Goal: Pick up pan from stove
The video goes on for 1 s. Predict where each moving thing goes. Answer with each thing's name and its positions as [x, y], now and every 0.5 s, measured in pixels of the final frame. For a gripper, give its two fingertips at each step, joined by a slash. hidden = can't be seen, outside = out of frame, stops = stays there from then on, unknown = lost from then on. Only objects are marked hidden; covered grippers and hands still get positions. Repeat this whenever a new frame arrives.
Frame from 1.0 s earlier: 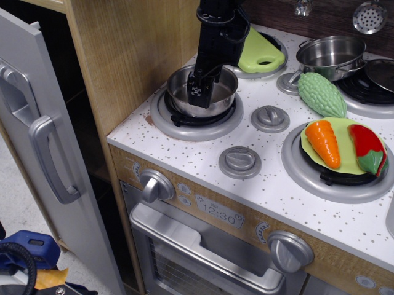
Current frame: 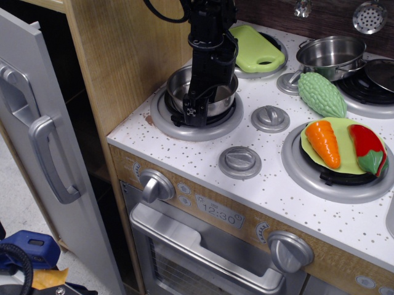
black gripper: [195, 126]/[207, 102] [194, 128]/[205, 106] [196, 124]/[200, 111]

